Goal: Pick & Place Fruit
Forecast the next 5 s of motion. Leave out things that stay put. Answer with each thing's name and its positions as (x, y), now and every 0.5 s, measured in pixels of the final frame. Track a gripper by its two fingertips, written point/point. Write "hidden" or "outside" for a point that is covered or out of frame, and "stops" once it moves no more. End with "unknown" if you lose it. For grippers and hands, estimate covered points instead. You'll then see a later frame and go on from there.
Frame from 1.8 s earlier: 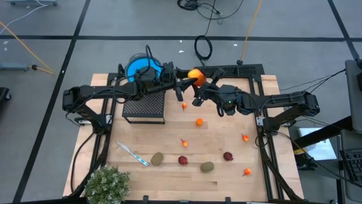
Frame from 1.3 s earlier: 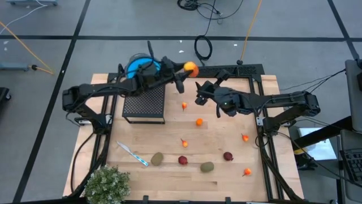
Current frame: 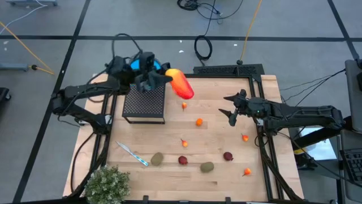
red and yellow mango: (180, 83) (185, 89) (189, 95) (189, 107) (185, 120) (180, 127) (175, 120) (173, 108) (165, 82) (162, 71) (158, 68)
robot's left gripper: (177, 75)/(171, 79) (166, 90)/(158, 97) (182, 84)/(177, 86) (188, 100)/(189, 97) (183, 115)/(186, 110) (179, 121)/(183, 118) (169, 127)/(172, 129) (174, 101)/(176, 107) (167, 76)/(170, 84) (164, 68)/(169, 76) (152, 57)/(158, 61)

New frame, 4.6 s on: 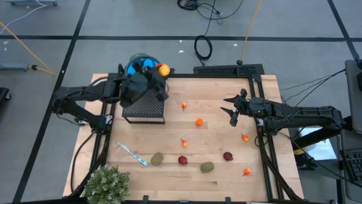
red and yellow mango: (162, 70) (157, 68) (151, 65) (148, 65) (148, 68) (148, 71) stops
robot's left gripper: (163, 65)/(168, 72) (151, 57)/(156, 59) (144, 56)/(149, 56) (145, 56)/(150, 55) (147, 63)/(152, 62) (147, 66)/(152, 64) (147, 68)/(153, 66) (147, 68)/(154, 66) (152, 71)/(156, 71) (159, 98)/(159, 99) (168, 133)/(168, 133)
robot's right gripper: (221, 107)/(223, 100) (221, 107)/(223, 100) (221, 107)/(223, 101) (223, 108)/(223, 108) stops

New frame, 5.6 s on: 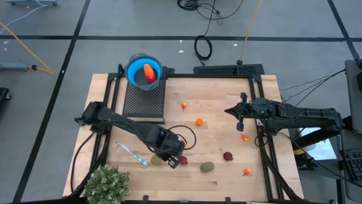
brown kiwi: (157, 159) (157, 159) hidden hidden hidden hidden (173, 143) (177, 139) (166, 146) (162, 138) (169, 116)
robot's left gripper: (168, 158)/(168, 158) (157, 152)/(161, 157) (152, 149)/(162, 159) (149, 156)/(160, 166) (150, 158)/(161, 167) (152, 160)/(158, 165) (164, 156)/(169, 161) (181, 137)/(183, 144) (178, 144)/(172, 156) (161, 157)/(152, 170) (180, 119)/(177, 126)

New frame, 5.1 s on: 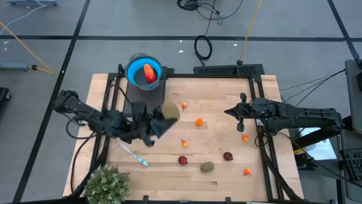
brown kiwi: (171, 112) (167, 100) (169, 107) (174, 122) hidden (140, 63) (136, 61) (134, 58) (138, 61) hidden hidden
robot's left gripper: (178, 111)/(176, 117) (174, 97)/(169, 98) (185, 116)/(186, 121) (171, 124)/(176, 127) (156, 99)/(161, 103) (140, 72)/(147, 75) (133, 67)/(140, 69) (130, 65)/(137, 68) (136, 67)/(142, 69) (136, 71)/(142, 73) (136, 72)/(142, 75)

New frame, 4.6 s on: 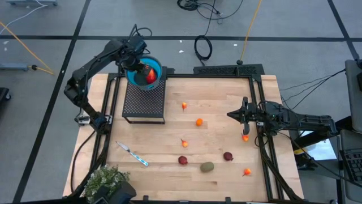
robot's left gripper: (136, 71)/(142, 73) (136, 72)/(142, 75) (135, 72)/(143, 75) (133, 66)/(141, 69) (138, 70)/(140, 71) (147, 81)/(147, 82) (153, 96)/(153, 96) (153, 110)/(153, 110) (145, 117)/(145, 117) (140, 122)/(140, 122) (139, 131)/(139, 131)
robot's right gripper: (227, 114)/(227, 114) (227, 112)/(227, 112) (227, 112)/(227, 112) (227, 112)/(227, 112) (227, 113)/(227, 113) (227, 123)/(227, 122) (224, 128)/(224, 128) (220, 135)/(220, 135) (211, 142)/(211, 142) (203, 154)/(203, 154) (200, 159)/(200, 159)

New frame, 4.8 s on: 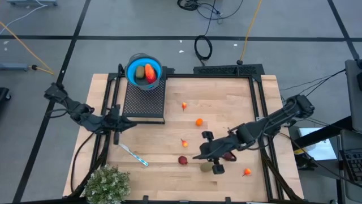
robot's left gripper: (138, 125)/(138, 125) (143, 136)/(143, 136) (145, 131)/(145, 131) (143, 130)/(143, 130) stops
robot's right gripper: (199, 159)/(199, 159) (202, 158)/(202, 158) (205, 157)/(205, 157) (208, 164)/(208, 164) (212, 171)/(210, 166) (211, 172)/(210, 164) (211, 172)/(210, 164) (211, 172)/(210, 164) (209, 172)/(208, 160) stops

